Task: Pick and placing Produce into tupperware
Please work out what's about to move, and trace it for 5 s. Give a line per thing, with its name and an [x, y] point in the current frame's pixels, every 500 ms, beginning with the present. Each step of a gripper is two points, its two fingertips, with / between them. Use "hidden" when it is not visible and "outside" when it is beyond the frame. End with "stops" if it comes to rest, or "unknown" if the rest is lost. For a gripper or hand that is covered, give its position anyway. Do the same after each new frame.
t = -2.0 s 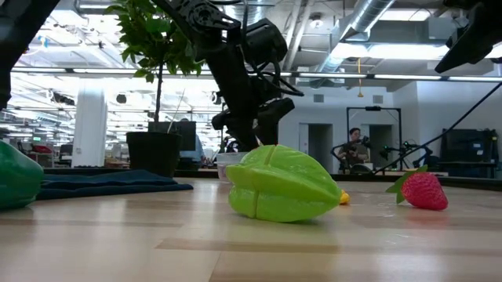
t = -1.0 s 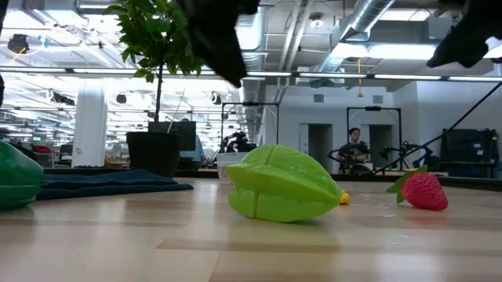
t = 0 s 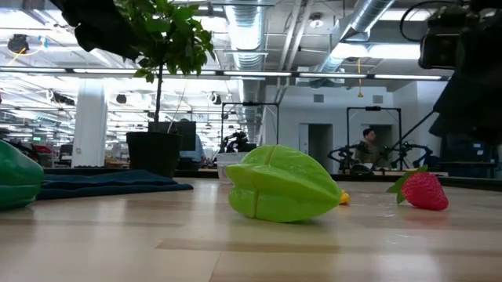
orange toy produce: hidden hidden hidden hidden hidden hidden hidden hidden hidden [473, 117] [409, 102]
robot's left gripper: [138, 57]/[138, 44] [124, 65]/[120, 57] [127, 62]/[122, 56] [128, 61]/[124, 55] [128, 61]/[125, 55] [130, 60]/[127, 55] [130, 60]/[127, 55] [130, 60]/[128, 55] [130, 60]/[128, 55] [132, 58]/[130, 52] [134, 55]/[133, 48]
robot's right gripper: [437, 113]/[434, 133] [484, 127]/[484, 143] outside outside outside outside outside outside outside [481, 116]/[488, 128] [380, 76]/[388, 86]

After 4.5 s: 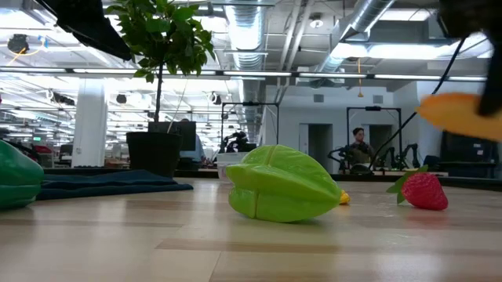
orange toy produce: [473, 117] [409, 102] [346, 88] [293, 81] [282, 104] [271, 127] [268, 134] [264, 141] [261, 146] hidden hidden
robot's left gripper: [132, 58]/[130, 52] [134, 55]/[133, 48] [134, 55]/[134, 46] [135, 54]/[135, 45] [146, 40]/[148, 24] [159, 31]/[164, 12] [172, 30]/[179, 12] [173, 29]/[181, 9] [172, 30]/[180, 12] [172, 30]/[180, 12] [171, 33]/[178, 16]
robot's right gripper: [481, 116]/[488, 128] [380, 76]/[388, 86] [315, 71]/[322, 78] [287, 81]/[293, 86] [268, 120]/[273, 123] [270, 126]/[273, 127] [262, 137]/[264, 137] [258, 138]/[260, 138] [263, 149]/[264, 148] [261, 148]/[263, 148] [275, 108]/[275, 112]

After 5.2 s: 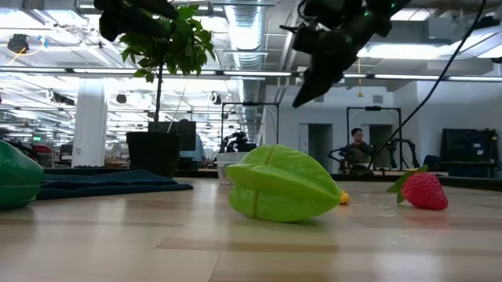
robot's left gripper: [171, 33]/[178, 17] [165, 42]/[170, 26] [107, 60]/[93, 26] [4, 80]/[16, 34] outside outside/[12, 97] outside/[1, 127] [12, 146]/[47, 109] [16, 148]/[49, 113] [8, 170]/[50, 134] outside/[22, 154]
robot's right gripper: [297, 101]/[293, 106] [330, 108]/[324, 117] [369, 96]/[364, 108] [379, 78]/[375, 89] [381, 62]/[374, 73] [386, 46]/[379, 58] stops

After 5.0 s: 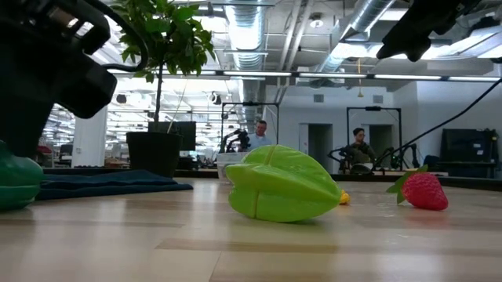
green bell pepper: [8, 175] [8, 175] [8, 175] [8, 175] [8, 175] [7, 175] [5, 175] [7, 173] [36, 160] [104, 132] [206, 102]
robot's left gripper: outside/[22, 154] outside/[12, 158] outside/[18, 158] outside outside/[1, 156] outside outside outside outside/[2, 155] [72, 167]/[101, 125] [225, 115]/[245, 75]

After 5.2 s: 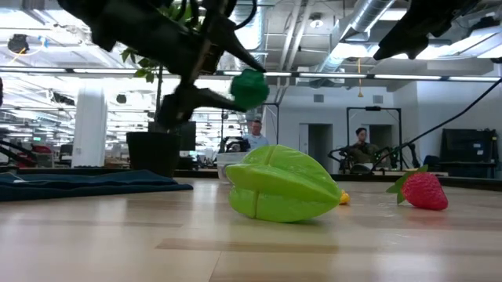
green bell pepper: [249, 89] [256, 96] [257, 96] [256, 110] [278, 126] [271, 138] [263, 143] [259, 146] [256, 148] [259, 149] [265, 151]
robot's left gripper: [249, 107]/[265, 72] [257, 105]/[269, 83] [257, 98]/[271, 83] [250, 109]/[265, 97] [281, 129]/[298, 118] [264, 137]/[282, 131] [257, 144]/[276, 138] [248, 150]/[268, 145] [250, 150]/[269, 145] [248, 150]/[272, 145] [273, 124]/[298, 113]

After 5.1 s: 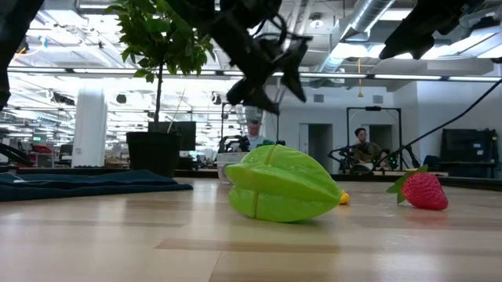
robot's left gripper: [281, 113]/[305, 101] [270, 109]/[290, 95] [199, 87]/[202, 90] [142, 68]/[146, 81] [120, 82]/[122, 99] [110, 90]/[109, 108] [112, 89]/[111, 107] [113, 90]/[114, 108] [115, 89]/[116, 106] stops
robot's right gripper: [386, 47]/[380, 58] [398, 81]/[392, 89] [404, 84]/[397, 97] [431, 57]/[422, 82] [456, 82]/[450, 110] [438, 154]/[437, 161] [434, 157]/[442, 174] [407, 166]/[421, 181] [414, 177]/[423, 189] [409, 194]/[420, 203] [411, 199]/[418, 203]

